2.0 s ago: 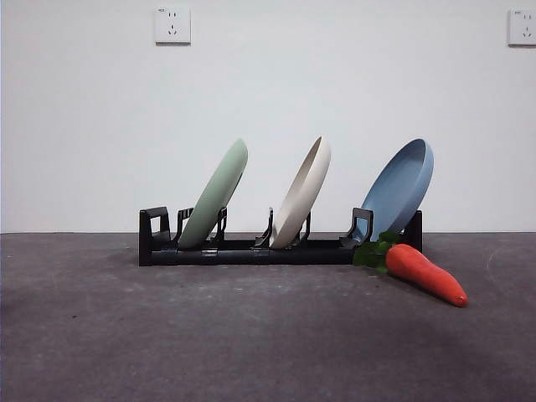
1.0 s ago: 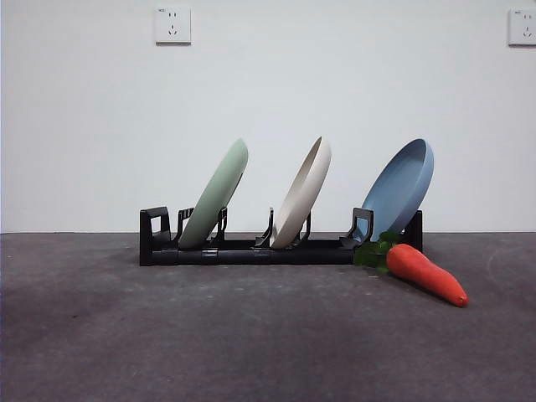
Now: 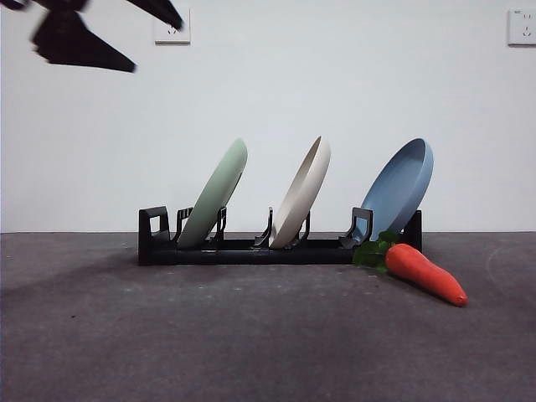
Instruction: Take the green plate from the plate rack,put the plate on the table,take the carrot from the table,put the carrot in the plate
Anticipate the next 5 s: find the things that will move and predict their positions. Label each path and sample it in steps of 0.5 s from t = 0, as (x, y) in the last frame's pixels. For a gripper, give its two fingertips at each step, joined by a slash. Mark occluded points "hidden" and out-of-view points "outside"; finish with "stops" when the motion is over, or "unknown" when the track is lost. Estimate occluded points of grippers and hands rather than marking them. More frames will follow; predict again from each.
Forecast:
green plate: (214, 194) (214, 194) (214, 194) (216, 168) (187, 94) (210, 117) (264, 239) (279, 283) (281, 287) stops
left gripper: (136, 69)/(182, 28) (181, 147)/(228, 127) (215, 182)/(245, 177) (225, 145)/(237, 146) (200, 52)/(209, 55) (231, 91)/(236, 97) (281, 242)/(283, 253) (298, 307)/(302, 327) (307, 255)/(315, 278) outside outside
right gripper: outside outside outside outside outside outside outside outside (466, 78)/(518, 100) (421, 205)/(476, 213) (405, 279)/(447, 275)

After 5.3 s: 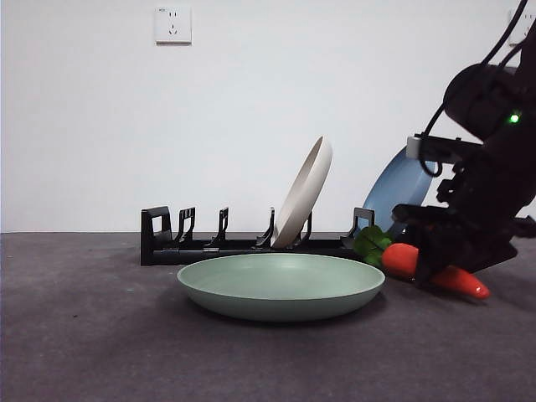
orange carrot with green leaves: (420, 264) (302, 205) (268, 270) (260, 271) stops
right gripper: (417, 285)/(441, 275) (299, 224)/(324, 219) (266, 293)/(294, 285) (302, 193)/(376, 212) (385, 79)/(469, 125) outside outside outside outside outside outside

